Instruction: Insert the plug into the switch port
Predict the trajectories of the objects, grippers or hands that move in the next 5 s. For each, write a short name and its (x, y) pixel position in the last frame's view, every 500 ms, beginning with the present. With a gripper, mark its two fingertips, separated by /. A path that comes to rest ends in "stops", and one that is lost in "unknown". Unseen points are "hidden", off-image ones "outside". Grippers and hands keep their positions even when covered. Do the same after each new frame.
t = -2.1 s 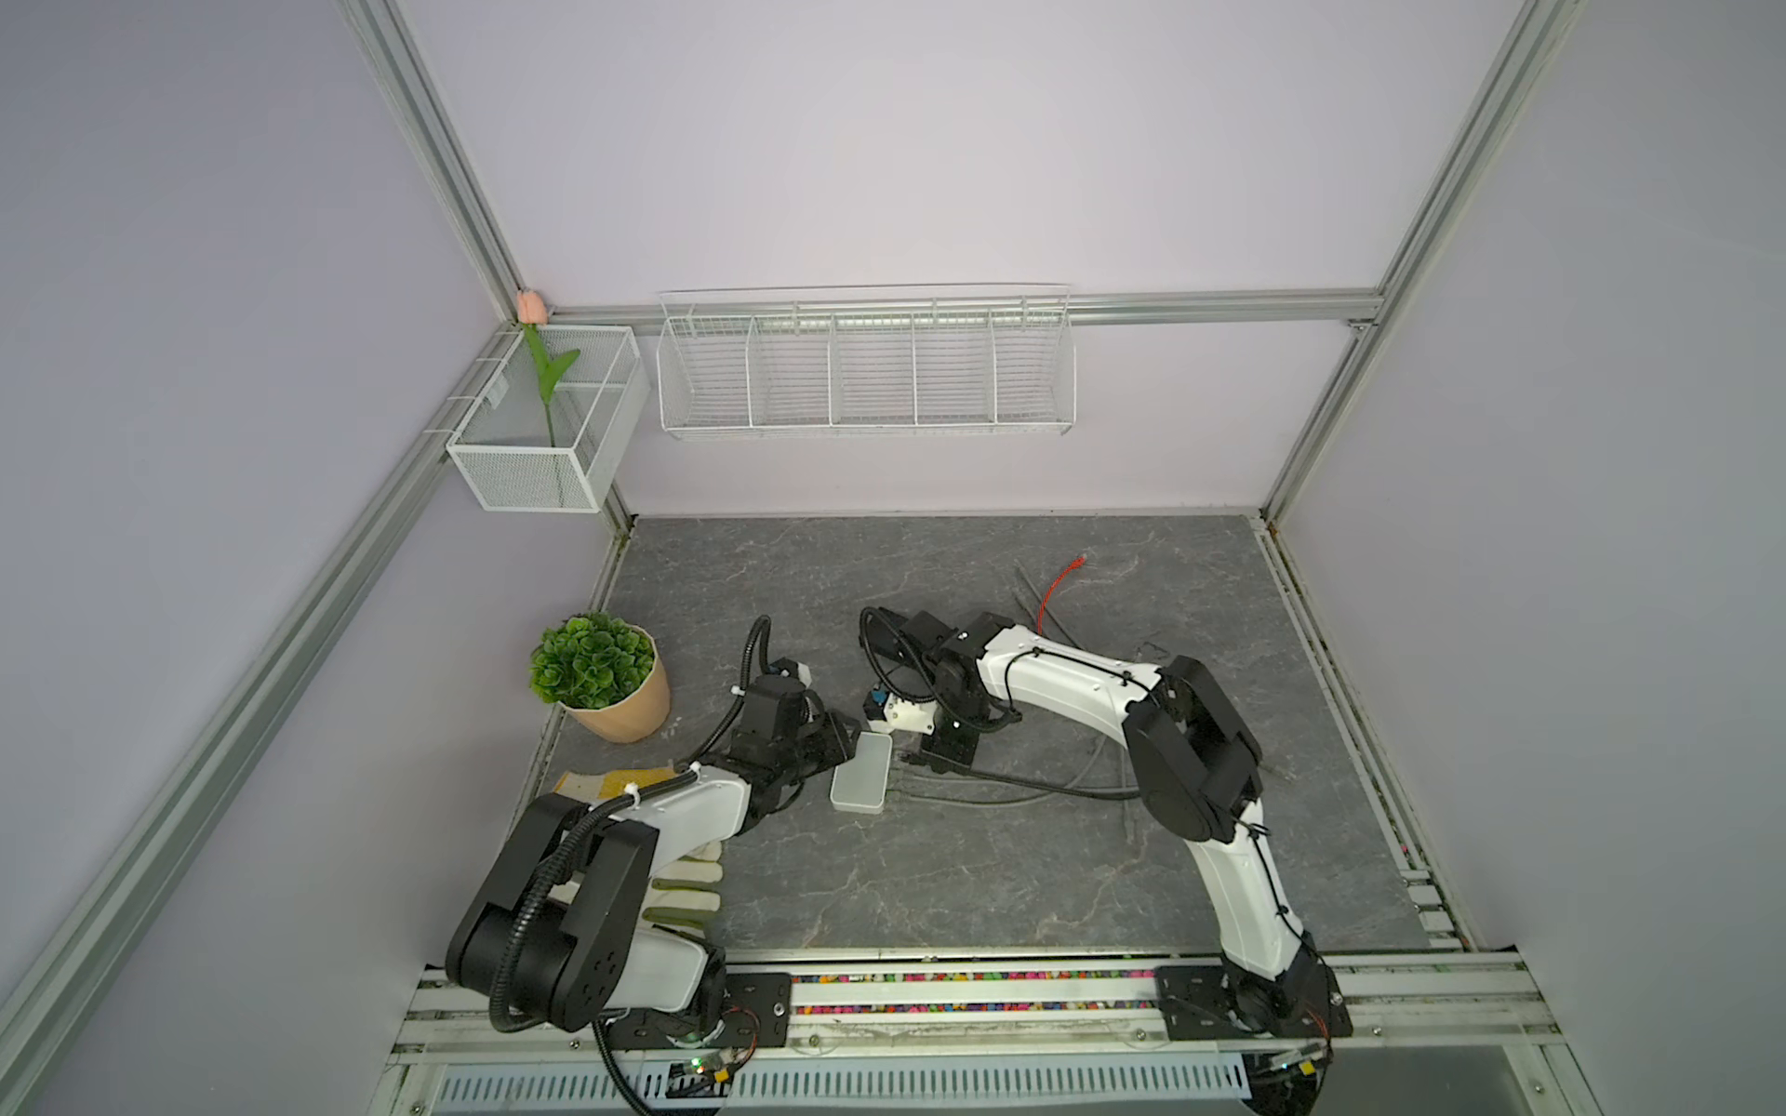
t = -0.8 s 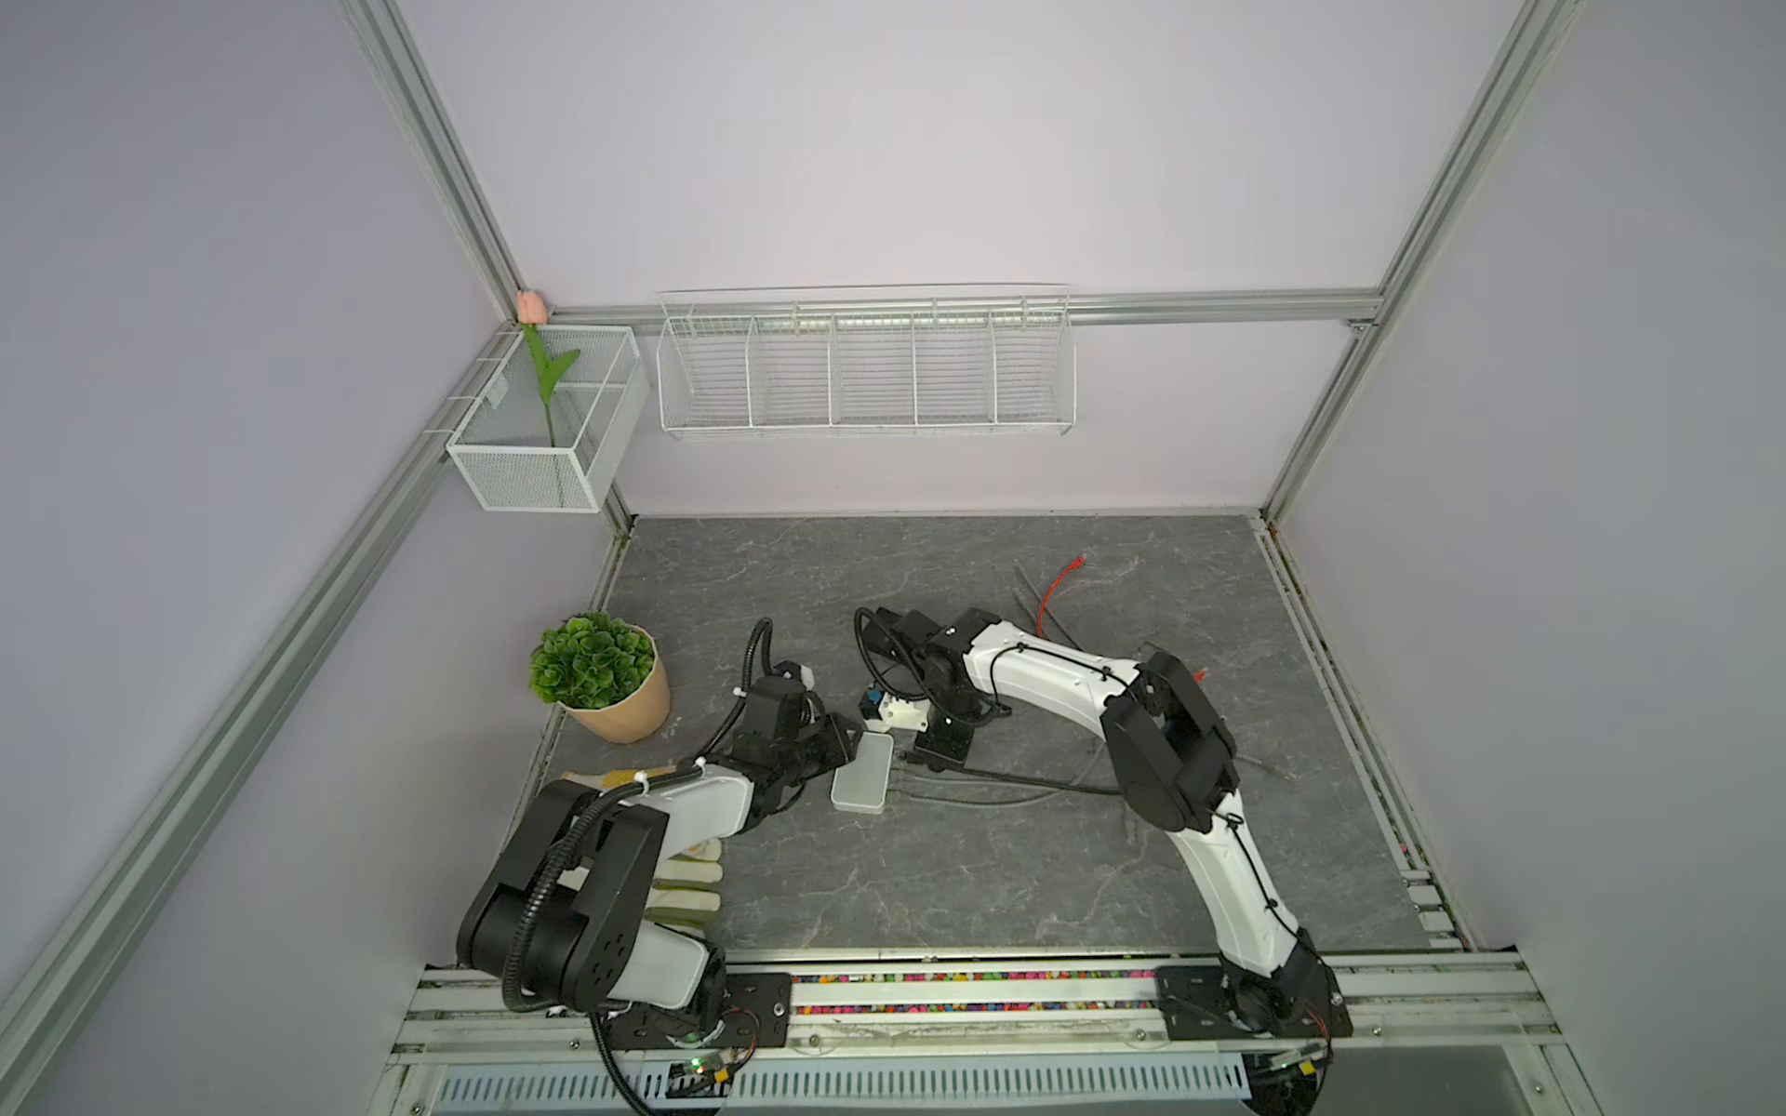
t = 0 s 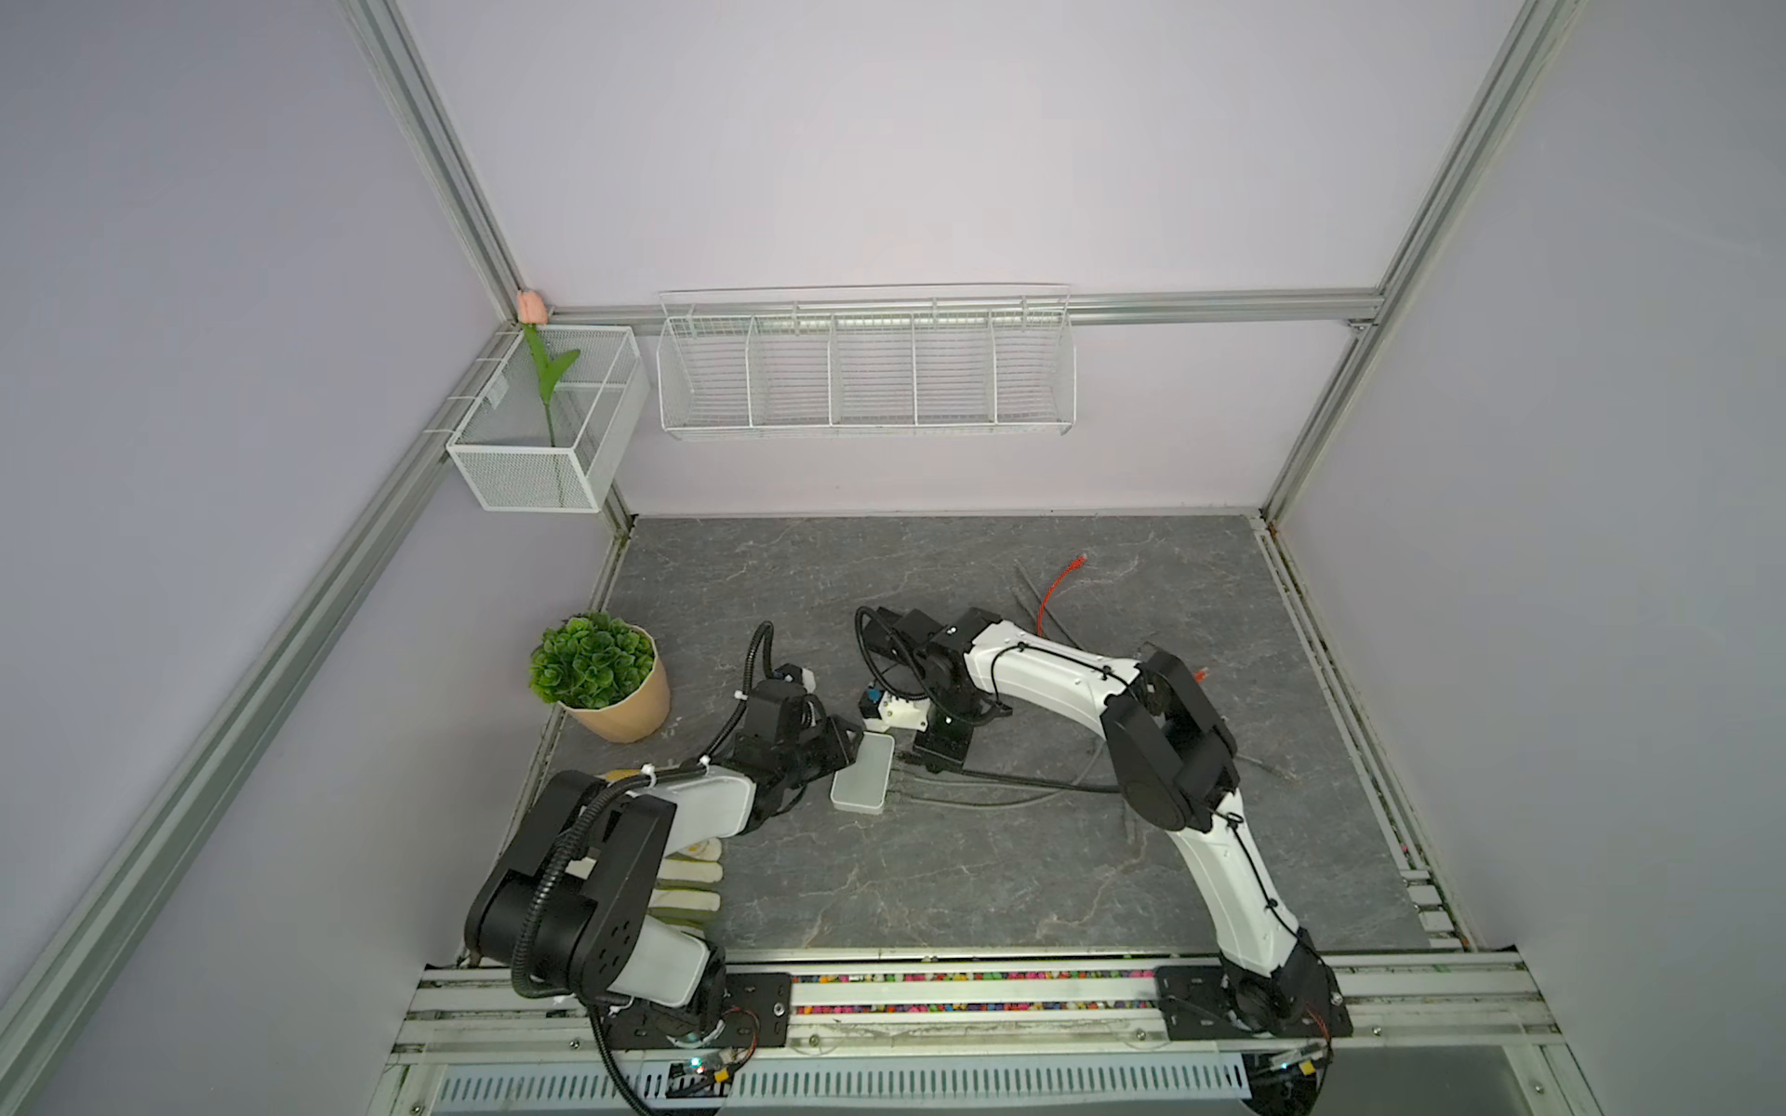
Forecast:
robot's right gripper: (935, 770)/(936, 768) (935, 769)/(935, 768) (933, 769)/(933, 767) (931, 770)/(932, 768) (931, 771)/(931, 769) (930, 772)/(930, 770) (930, 768)/(931, 767) (930, 767)/(931, 765) (929, 761)/(930, 759) (913, 756)/(916, 752) (892, 741)/(899, 723)

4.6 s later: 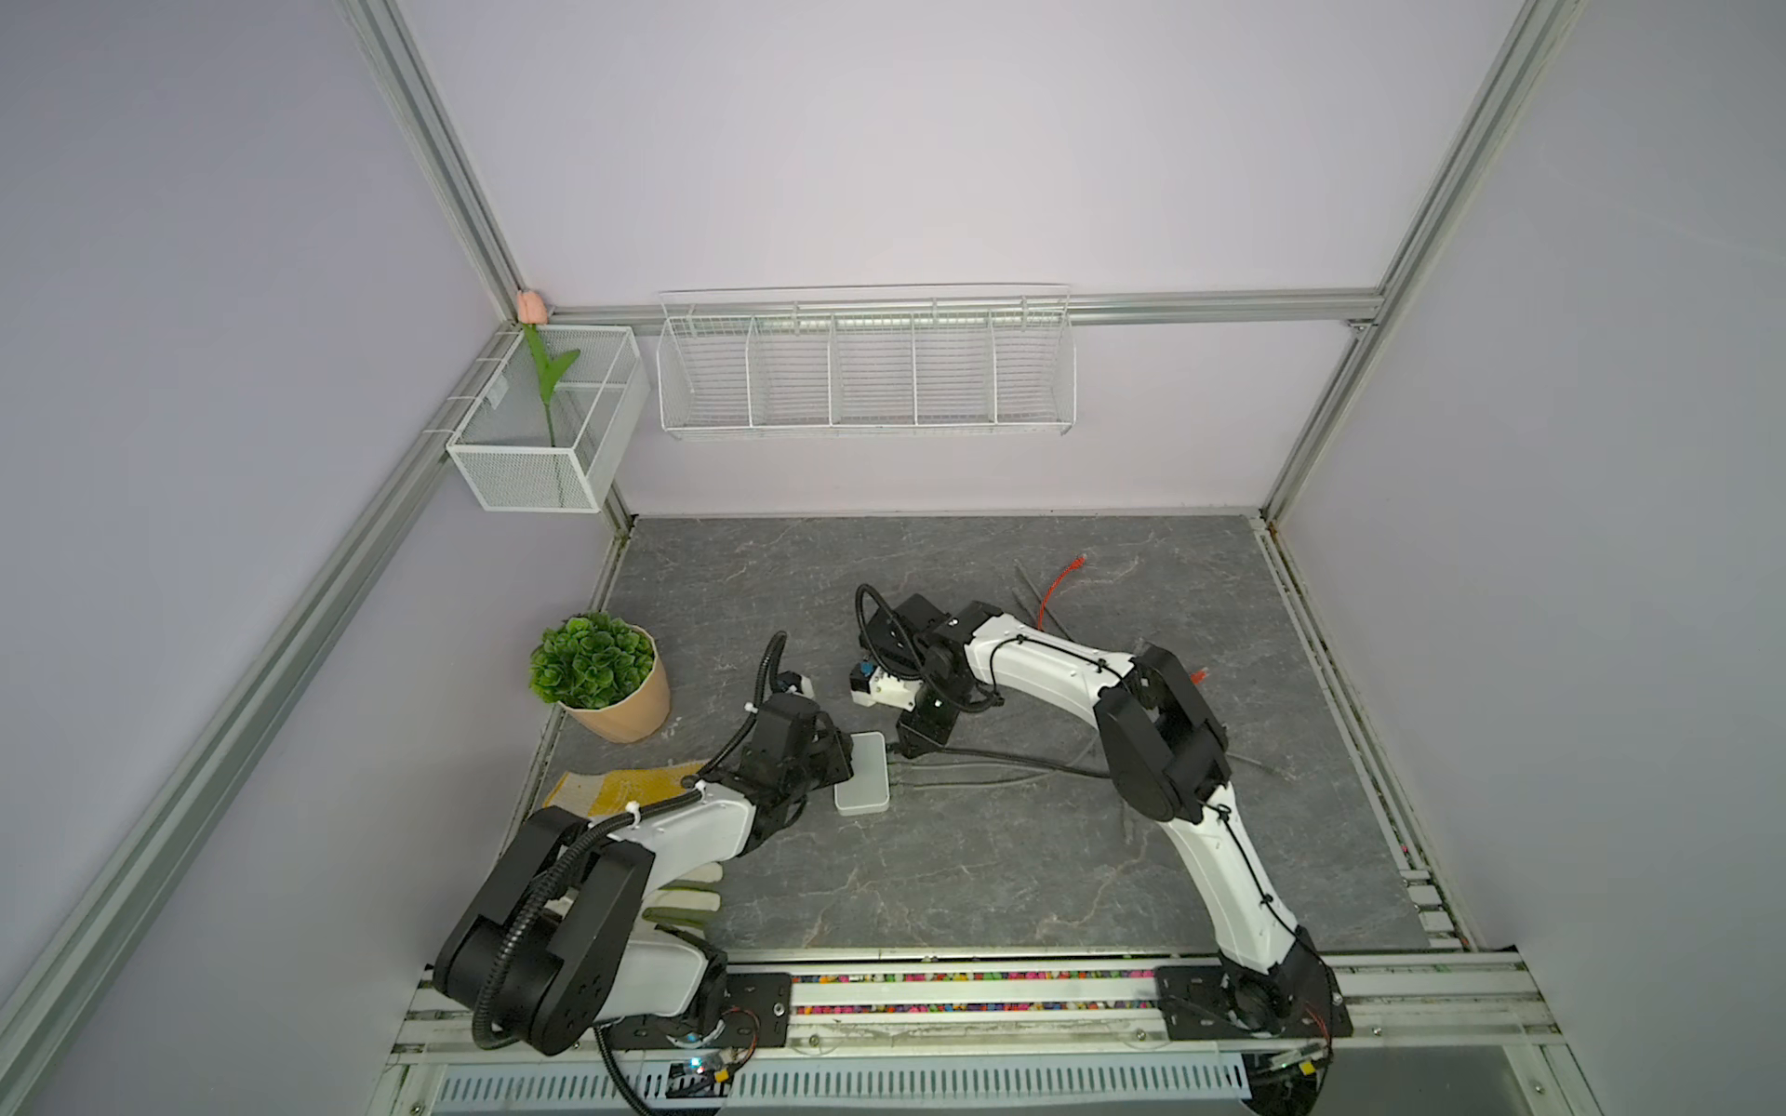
robot's left gripper: (832, 748)/(851, 742) (827, 737)/(847, 731) (828, 751)/(849, 745) (833, 737)/(853, 731) (838, 715)/(858, 709) (812, 696)/(835, 689) (858, 568)/(879, 562) (908, 583)/(927, 579) (902, 611)/(922, 608) (885, 649)/(906, 645) (876, 640)/(895, 635)
robot's right gripper: (907, 756)/(911, 747) (899, 734)/(907, 715) (968, 752)/(978, 733) (973, 745)/(978, 736) (960, 751)/(969, 737) (915, 651)/(937, 624) (948, 692)/(973, 666) (938, 673)/(965, 651) (953, 642)/(983, 625) (971, 651)/(1000, 635) (976, 672)/(1006, 655)

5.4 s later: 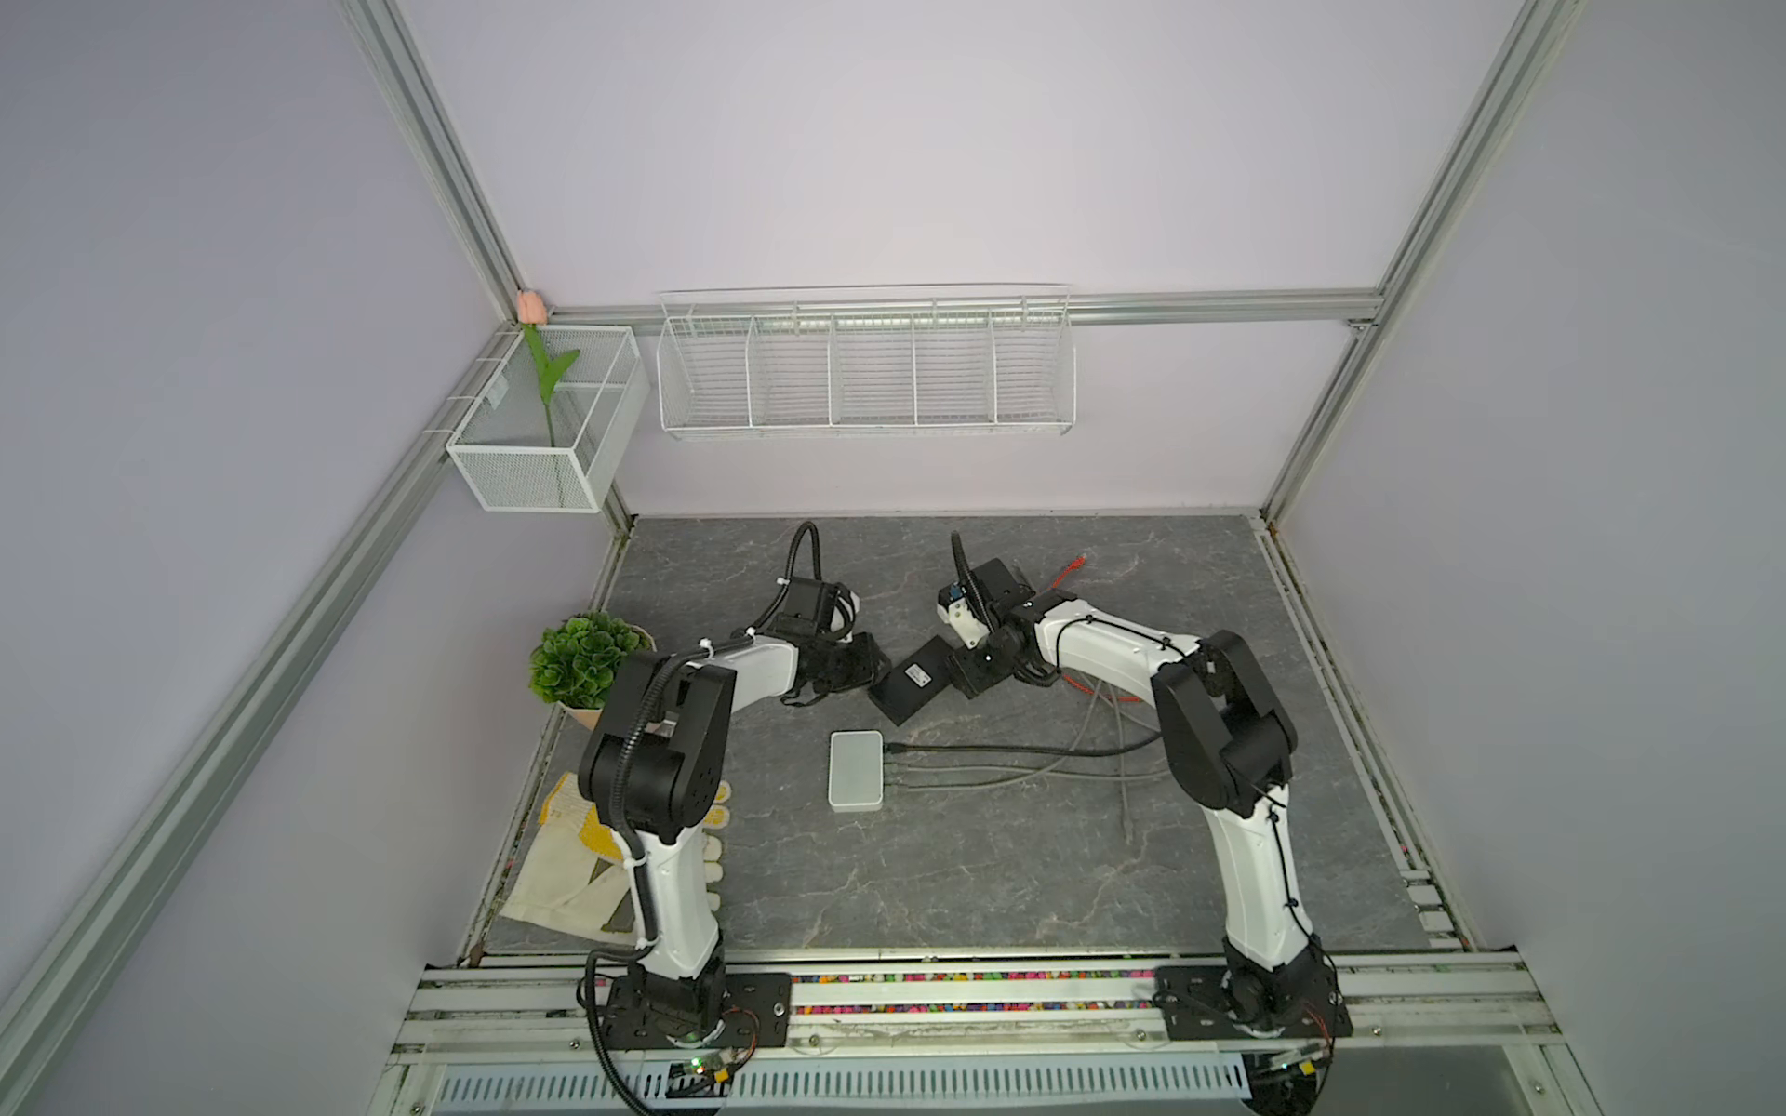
black network switch: (915, 678) (901, 666) (899, 664) (899, 664) (894, 664) stops
robot's left gripper: (873, 671)/(891, 666) (874, 671)/(892, 666) (858, 654)/(875, 648) (862, 670)/(879, 664) (872, 675)/(888, 669) (846, 667)/(863, 660) (848, 646)/(865, 639) (847, 641)/(864, 634) (825, 633)/(844, 627) (828, 663)/(848, 658) (824, 666)/(845, 661)
robot's right gripper: (955, 682)/(985, 664) (931, 671)/(960, 653) (936, 685)/(964, 666) (937, 642)/(965, 625) (929, 660)/(957, 642) (916, 670)/(943, 651) (920, 678)/(947, 659) (913, 692)/(940, 672) (1020, 616)/(1054, 602) (1037, 655)/(1066, 644) (1027, 662)/(1053, 651)

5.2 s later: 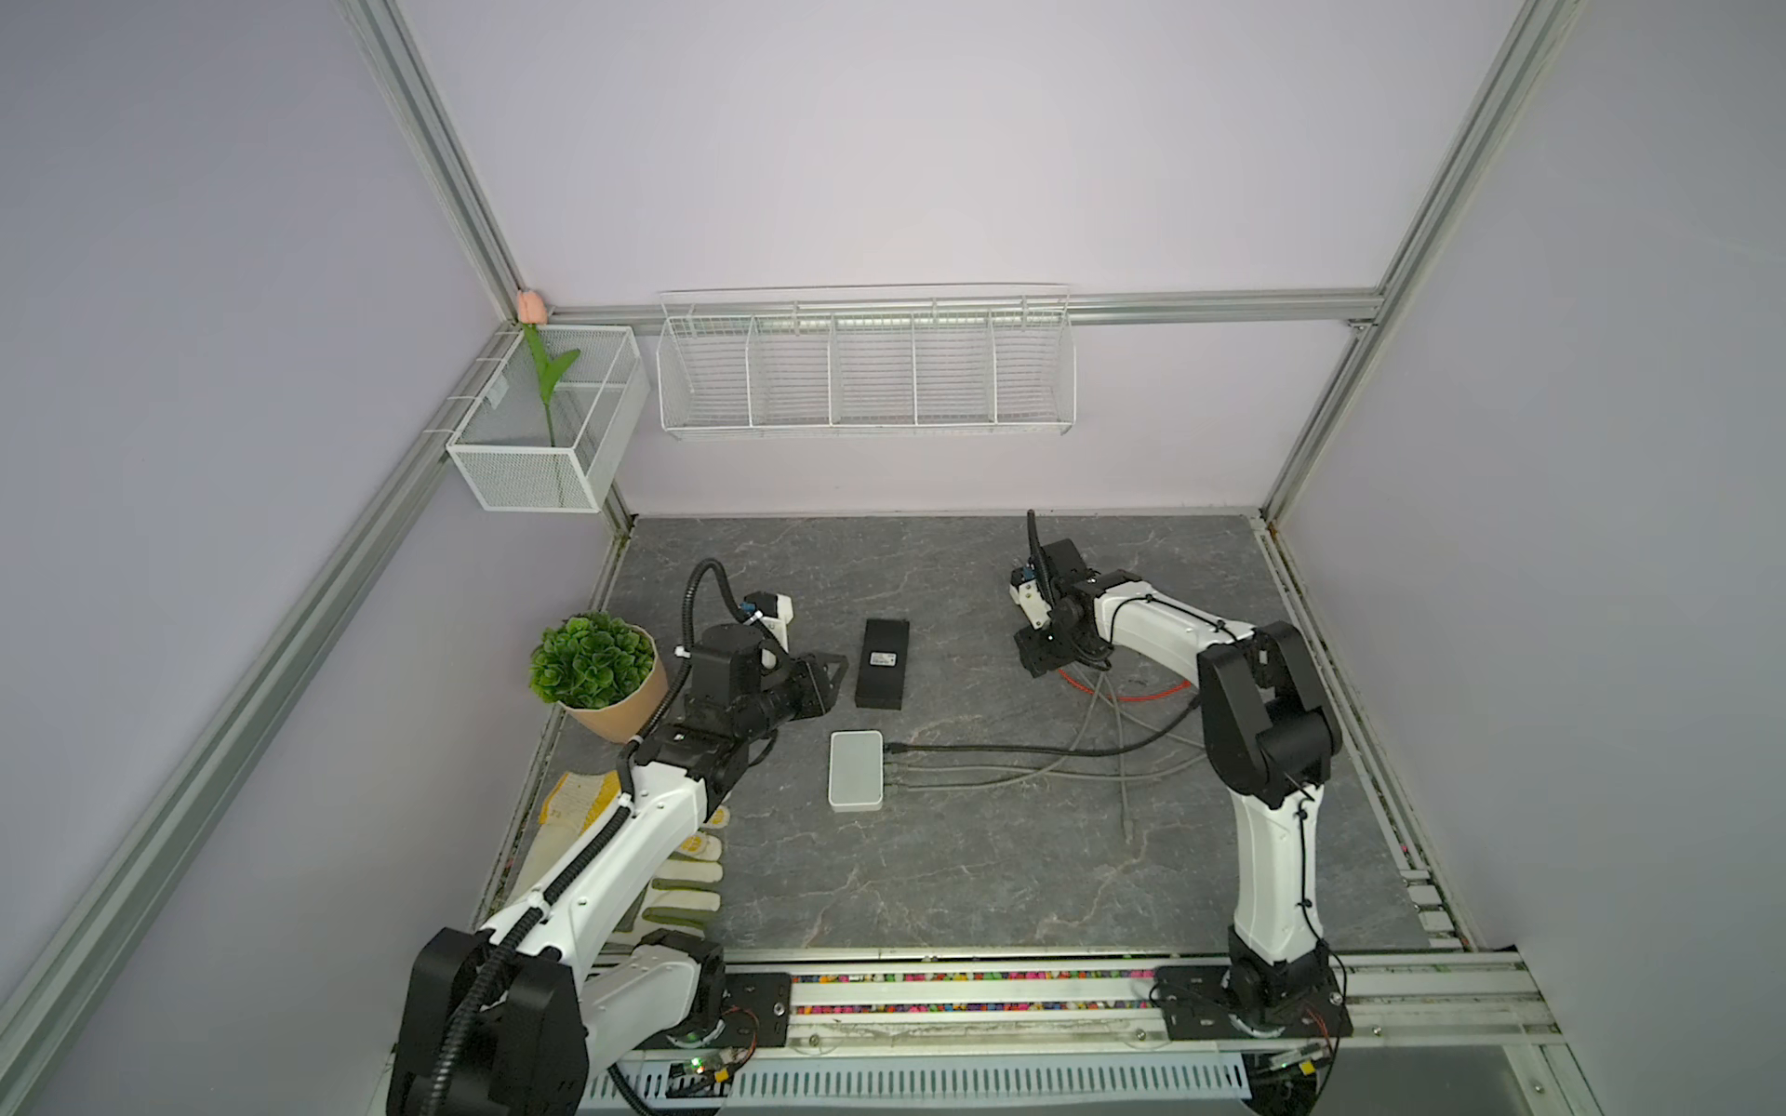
red ethernet cable: (1063, 664) (1056, 615) (1049, 566) (1041, 725) (1046, 783) stops
grey ethernet cable: (1122, 697) (1122, 695) (1122, 692) (1044, 675) (1028, 680) stops
robot's left gripper: (823, 666)/(844, 661) (819, 667)/(841, 662) (819, 654)/(841, 652) (825, 651)/(847, 649) (819, 647)/(841, 645) (791, 669)/(811, 660) (779, 666)/(799, 657) stops
robot's right gripper: (1025, 664)/(1052, 652) (1033, 660)/(1042, 656) (1044, 571)/(1049, 569) (1084, 558)/(1091, 554) (1055, 592)/(1085, 570) (966, 663)/(987, 631) (917, 718)/(930, 683) (907, 695)/(919, 662) (907, 694)/(917, 662) (909, 697)/(913, 683) (917, 691)/(918, 688)

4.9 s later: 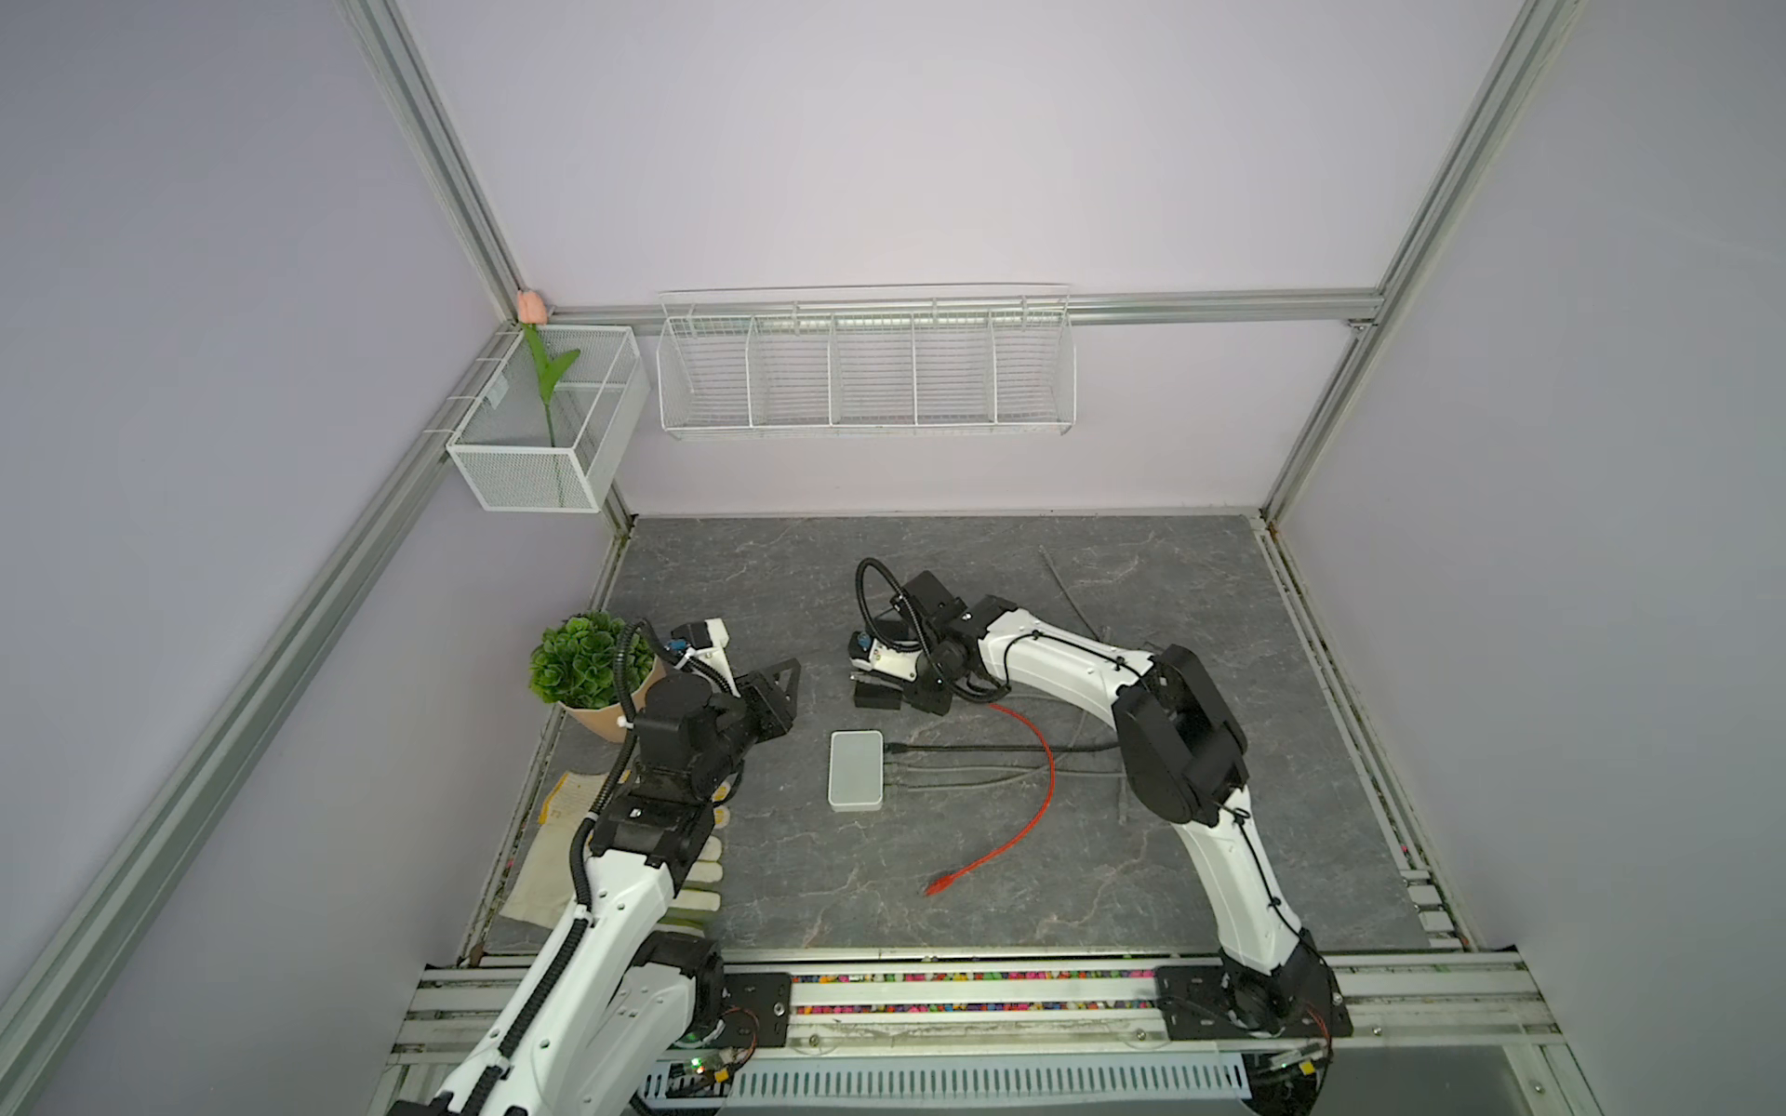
grey ethernet cable: (1027, 686) (1035, 703) (1038, 705) (1038, 700) (1038, 700) (1038, 700) (1043, 696) (1057, 686) (1066, 682) (1067, 695) (1069, 703)
robot's left gripper: (773, 672)/(794, 663) (796, 659)/(820, 654) (840, 644)/(867, 645) (793, 644)/(821, 638) (787, 646)/(815, 639) (784, 647)/(811, 639) (782, 647)/(810, 641) (820, 637)/(847, 639) (880, 603)/(906, 615) (916, 601)/(939, 615) (933, 608)/(940, 612)
robot's right gripper: (912, 692)/(913, 689) (951, 651)/(952, 650) (976, 653)/(982, 643) (927, 687)/(936, 664) (907, 710)/(913, 686) (909, 715)/(914, 691) (920, 704)/(921, 702) (974, 617)/(975, 614) (978, 632)/(979, 630) (972, 650)/(973, 648) (971, 653)/(971, 650)

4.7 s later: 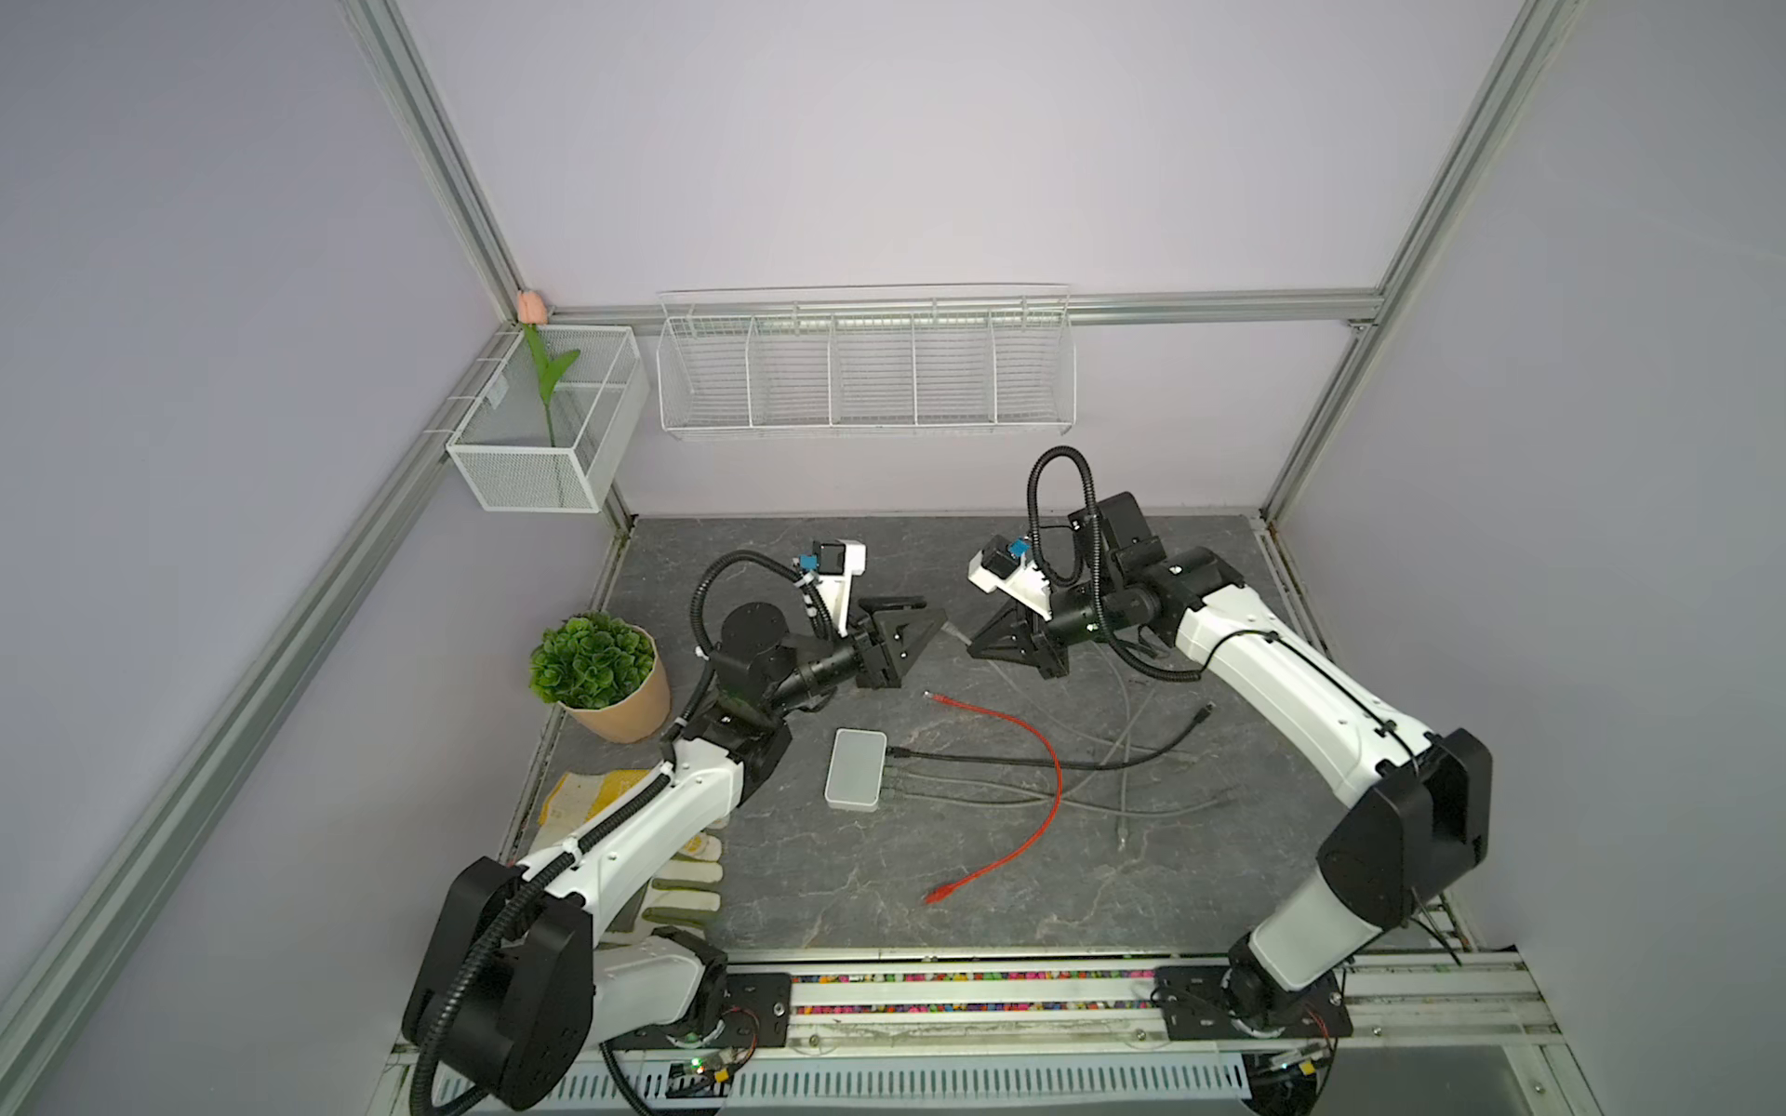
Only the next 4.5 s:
grey ethernet cable: (1069, 703) (1069, 703) (1053, 703) (1038, 703) (1032, 697) (1061, 664) (1063, 700) stops
robot's left gripper: (921, 602)/(942, 614) (936, 607)/(940, 610) (912, 601)/(917, 600) (895, 601)/(900, 598) (893, 599)/(898, 596) (866, 592)/(899, 589) (908, 602)/(932, 612) (918, 600)/(936, 612) (937, 609)/(947, 615) (932, 607)/(936, 609)
robot's right gripper: (971, 653)/(971, 650) (970, 659)/(974, 635) (953, 647)/(973, 605) (938, 633)/(958, 597) (930, 621)/(934, 614) (967, 595)/(968, 592) (968, 655)/(968, 653) (970, 658)/(969, 656) (969, 657)/(969, 655) (968, 665)/(973, 637)

